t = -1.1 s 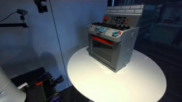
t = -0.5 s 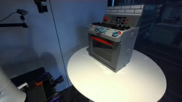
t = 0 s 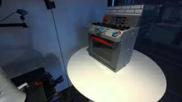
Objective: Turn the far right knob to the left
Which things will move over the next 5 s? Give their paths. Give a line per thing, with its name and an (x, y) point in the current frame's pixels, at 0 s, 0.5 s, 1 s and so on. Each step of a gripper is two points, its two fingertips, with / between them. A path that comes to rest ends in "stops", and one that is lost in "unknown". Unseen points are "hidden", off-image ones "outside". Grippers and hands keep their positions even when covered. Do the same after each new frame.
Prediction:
black robot gripper: (53, 8)/(49, 9) (65, 10)/(62, 10) (77, 12)/(75, 11) (88, 15)/(86, 14) (98, 21)/(96, 19) (106, 26)/(104, 24) (112, 31)/(110, 29) (114, 34)/(113, 32) (114, 35)/(113, 32) (114, 35)/(114, 33) (115, 36)/(115, 33)

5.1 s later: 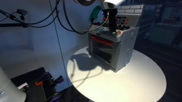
black robot gripper: (115, 36)/(115, 33) (116, 36)/(115, 32) (116, 35)/(115, 32) (116, 34)/(115, 33) (117, 34)/(115, 33) (117, 33)/(115, 32) (117, 32)/(113, 31) (117, 32)/(111, 29) (112, 31)/(105, 28) (99, 32)/(93, 27) (91, 31)/(86, 27)

